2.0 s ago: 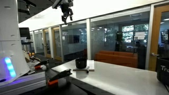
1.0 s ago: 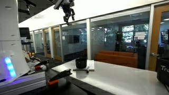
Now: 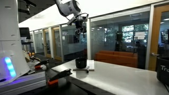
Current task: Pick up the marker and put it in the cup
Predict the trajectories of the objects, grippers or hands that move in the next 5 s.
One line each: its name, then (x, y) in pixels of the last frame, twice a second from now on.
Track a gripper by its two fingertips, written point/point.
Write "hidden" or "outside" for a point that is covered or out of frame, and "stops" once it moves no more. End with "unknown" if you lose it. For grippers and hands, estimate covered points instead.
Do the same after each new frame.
gripper: (84, 38)/(79, 40) (89, 45)/(83, 47) (91, 48)/(84, 49) (91, 48)/(84, 49) (91, 50)/(83, 52) (93, 58)/(84, 59) (95, 62)/(85, 62) (91, 70)/(82, 69) (93, 69)/(84, 68) stops

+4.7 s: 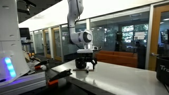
black and grey marker: (88, 70) (88, 70) (88, 70) (88, 70) (88, 68) (89, 64) (90, 60) (87, 54) (82, 50) (79, 49) (80, 50)
gripper: (93, 69)/(85, 68) (92, 71)/(84, 70) (93, 71)/(84, 71) (91, 73)/(84, 73) (88, 72)/(86, 72) (89, 71)/(87, 71) (92, 63)/(90, 63) (89, 57)/(87, 57) (83, 53)/(81, 53) (81, 52)/(79, 53) (83, 52)/(81, 53)

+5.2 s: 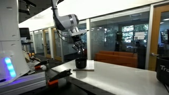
black and grey marker: (80, 51) (81, 56) (84, 55) (85, 56) (84, 57) (82, 58) (82, 59) (82, 59) (81, 59) (81, 59) hidden
gripper: (83, 53)/(82, 54) (84, 58)/(82, 59) (87, 55)/(86, 56) (88, 55)/(87, 56) (88, 55)/(87, 56) (86, 56)/(85, 57) (86, 57)/(85, 58) (85, 58)/(85, 59) (85, 57)/(85, 58) (85, 56)/(85, 57) (85, 55)/(85, 57)

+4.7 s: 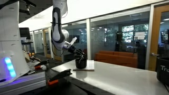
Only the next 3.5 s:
gripper: (85, 56)/(85, 57) (85, 54)/(84, 58) (84, 52)/(81, 58) (85, 52)/(79, 57) (86, 50)/(79, 54) (89, 51)/(82, 53) (91, 52)/(84, 53) (92, 53)/(85, 53)

